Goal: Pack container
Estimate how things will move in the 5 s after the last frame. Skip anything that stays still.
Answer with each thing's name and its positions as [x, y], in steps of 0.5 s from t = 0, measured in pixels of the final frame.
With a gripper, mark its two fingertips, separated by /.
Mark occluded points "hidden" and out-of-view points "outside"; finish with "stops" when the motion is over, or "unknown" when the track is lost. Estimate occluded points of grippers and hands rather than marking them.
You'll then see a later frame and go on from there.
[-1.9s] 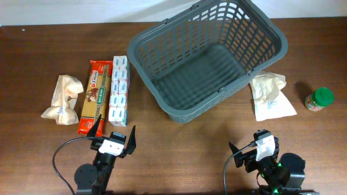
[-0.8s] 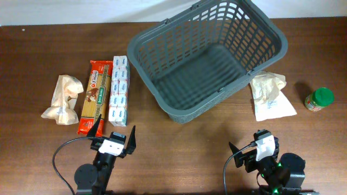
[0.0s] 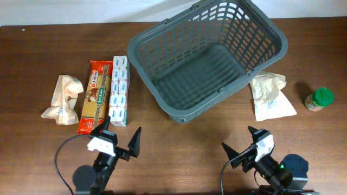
grey plastic basket: [207, 60] [207, 60] [207, 60] [207, 60] [207, 60] [207, 60] [207, 59] [208, 58] [211, 52] [212, 47] [211, 46]
robot's left gripper: [111, 118]/[138, 127] [94, 102]/[125, 109] [90, 68]/[123, 72] [108, 83]/[136, 88] [123, 99]/[123, 99] [166, 127]/[166, 127] [192, 130]/[192, 130] [201, 123]/[201, 123] [186, 107]/[186, 107] [164, 89]/[164, 89] [119, 82]/[121, 83]
robot's right gripper: [225, 143]/[247, 128] [238, 121]/[264, 105] [254, 89]/[284, 74] [262, 74]/[290, 73] [282, 51]/[287, 52] [270, 48]/[270, 48] [267, 54]/[267, 54] [263, 57]/[263, 57] [261, 64]/[261, 64] [265, 65]/[265, 65] [293, 40]/[293, 40]

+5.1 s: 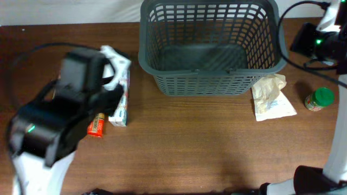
grey plastic basket: [211, 46] [211, 46] [205, 46] [195, 46] stops
tissue multipack: [119, 91] [119, 91] [119, 91] [119, 91] [119, 91] [119, 91] [119, 91] [117, 88] hidden hidden [206, 23]
robot's left gripper: [106, 82]/[108, 83] [79, 89]/[84, 90] [78, 89]/[84, 91] [71, 88]/[90, 92] [65, 98]/[93, 94] [90, 94]/[112, 92] [107, 89]/[128, 93] [120, 99]/[121, 99] [98, 46]/[102, 47] [143, 0]/[145, 6] [185, 37]/[184, 41]
robot's right gripper: [297, 41]/[298, 41] [287, 41]/[288, 41] [276, 37]/[276, 37] [268, 39]/[268, 39] [319, 56]/[319, 56] outside stops

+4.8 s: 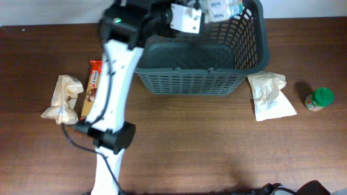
tissue multipack: [216, 8] [195, 40] [187, 52] stops
red spaghetti packet: [96, 98] [96, 98] [96, 98] [96, 98] [96, 98] [90, 82] [82, 58] [74, 35] [176, 28] [190, 54] [188, 66]
robot's left gripper: [184, 9]/[184, 14] [180, 39]/[179, 43] [175, 4]/[183, 35] [76, 41]/[105, 50] [89, 90]/[112, 89] [90, 99]/[113, 99] [99, 100]/[100, 100] [78, 34]/[79, 34] [167, 20]/[167, 22] [188, 59]/[188, 60] [179, 43]/[186, 68]

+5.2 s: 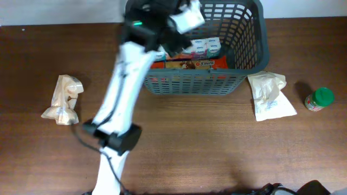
crumpled beige bag: [63, 101] [63, 101] [63, 101] [63, 100] [60, 86] [88, 30] [178, 30] [220, 57] [214, 69] [211, 70] [211, 70]
robot's left gripper: [167, 16]/[183, 43] [19, 32]/[59, 38] [45, 103]/[70, 99] [58, 107]/[75, 106] [66, 97]/[66, 97] [63, 8]/[63, 8] [197, 20]/[197, 20] [213, 55]/[213, 56] [188, 20]/[205, 44] [58, 24]/[94, 28] [59, 53]/[89, 52]

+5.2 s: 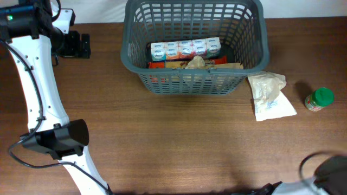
green-lidded jar: [319, 99] [319, 99] [319, 99] [319, 99] [319, 99] [319, 99] [319, 99] [321, 93] [338, 66] hidden hidden
robot's right gripper: outside [319, 79]/[338, 99] [314, 86]/[334, 104] [308, 92]/[327, 109] [309, 91]/[327, 108] [305, 96]/[322, 113] [306, 97]/[320, 111] [307, 97]/[318, 109] [329, 49]/[341, 63] [220, 13]/[240, 11] [197, 49]/[212, 46]

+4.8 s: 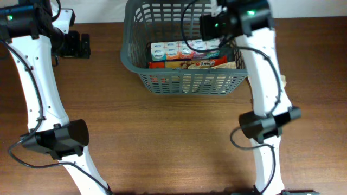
flat white pouch: [271, 96] [271, 96] [271, 96] [271, 96] [271, 96] [271, 96] [271, 96] [271, 96] [290, 83] [307, 36] [223, 20]
robot's right gripper: [203, 31]/[220, 28] [190, 49]/[206, 47] [202, 49]/[218, 48] [203, 46]/[224, 45] outside/[339, 3] [303, 60]/[325, 73] [273, 80]/[294, 88] [264, 90]/[284, 95] [276, 95]/[280, 97] [320, 21]/[323, 23] [205, 11]/[209, 10]

